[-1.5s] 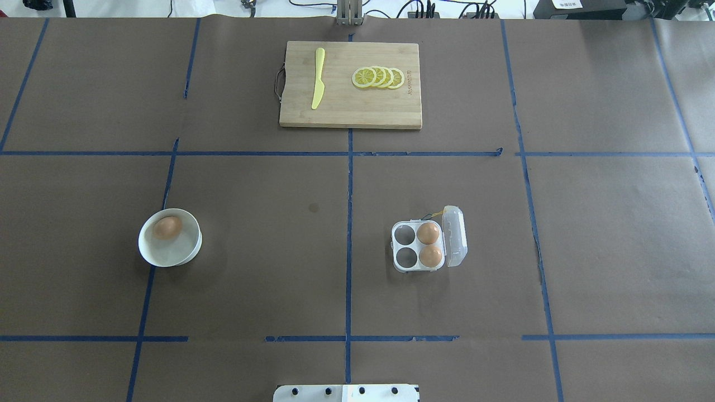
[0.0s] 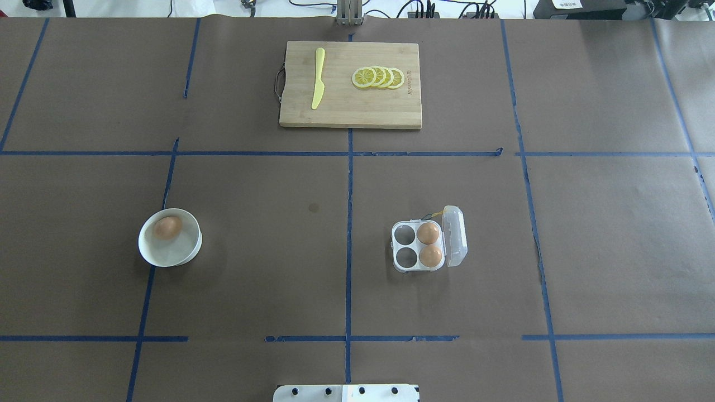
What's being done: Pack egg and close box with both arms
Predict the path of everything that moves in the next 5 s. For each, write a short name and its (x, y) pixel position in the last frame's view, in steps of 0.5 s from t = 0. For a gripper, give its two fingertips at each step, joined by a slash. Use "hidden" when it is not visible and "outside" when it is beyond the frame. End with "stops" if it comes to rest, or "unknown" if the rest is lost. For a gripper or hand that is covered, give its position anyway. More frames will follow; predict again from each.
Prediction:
robot's left gripper: outside outside outside (69, 151)/(113, 163) (111, 182)/(153, 199) (139, 201)/(167, 224) (155, 218)/(178, 244) (157, 220)/(177, 244) stops

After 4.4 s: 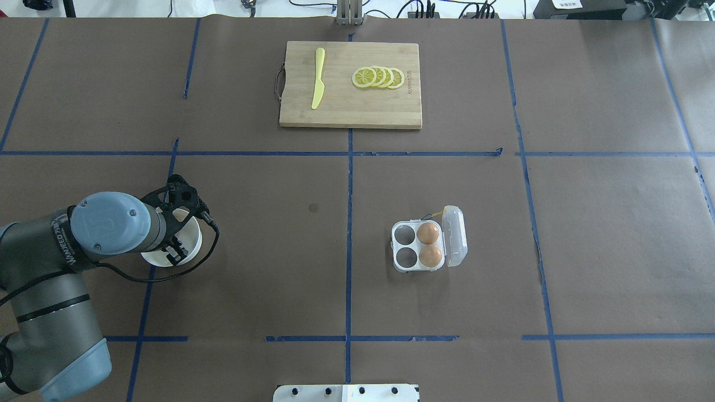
brown egg: hidden hidden hidden hidden hidden (181, 212) (204, 195) (284, 198) (341, 207) (367, 213) (393, 219)
robot's left gripper: (159, 222)/(178, 245) (160, 223)/(179, 245) (160, 224)/(178, 246) (164, 224)/(181, 244) (167, 224)/(180, 240) (160, 205)/(175, 221) (184, 192)/(201, 208) (266, 199)/(284, 210) (331, 212)/(350, 222) (373, 220)/(392, 229) (385, 222)/(405, 231)

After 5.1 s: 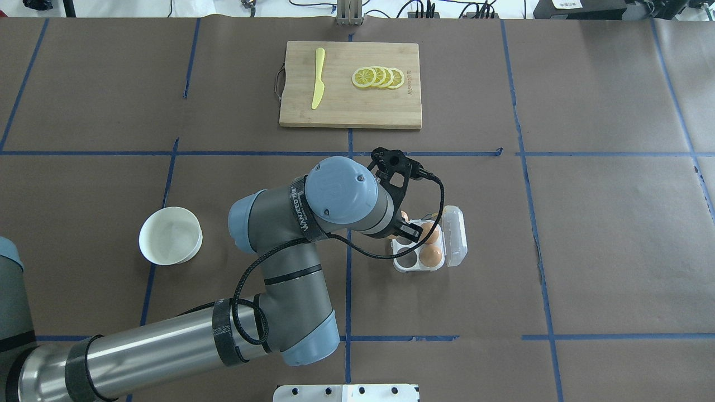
brown egg: (399, 220) hidden hidden (408, 255) stops
robot's left gripper: (386, 222)/(406, 232) (389, 225)/(408, 234) (401, 233)/(421, 243) (404, 234)/(426, 245) (394, 224)/(434, 243) (347, 182)/(384, 202) (253, 132)/(283, 156) (205, 115)/(234, 140) (200, 115)/(229, 140) (195, 108)/(224, 132) (153, 100)/(181, 126)
robot's right gripper: outside outside outside outside outside (714, 145)/outside (624, 173)/(666, 170) (511, 224)/(554, 224) (437, 243)/(480, 246) (392, 230)/(437, 237) (449, 189)/(494, 199)

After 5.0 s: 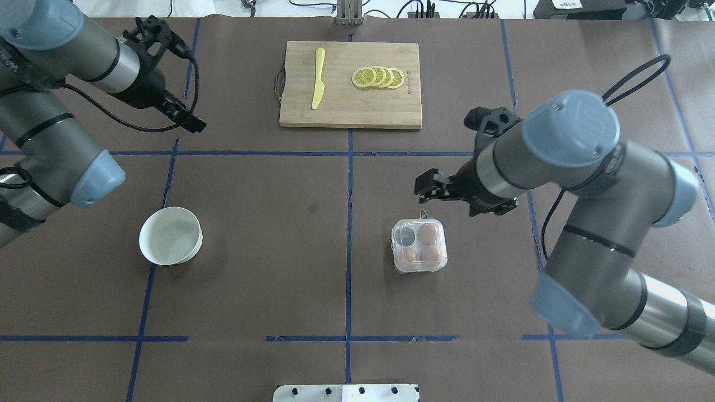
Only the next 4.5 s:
robot's left gripper: (160, 101)/(188, 127) (35, 102)/(64, 125) outside outside outside outside outside outside outside outside
robot's right gripper: (441, 192)/(486, 203) (597, 136)/(640, 139) outside outside outside outside outside outside outside outside

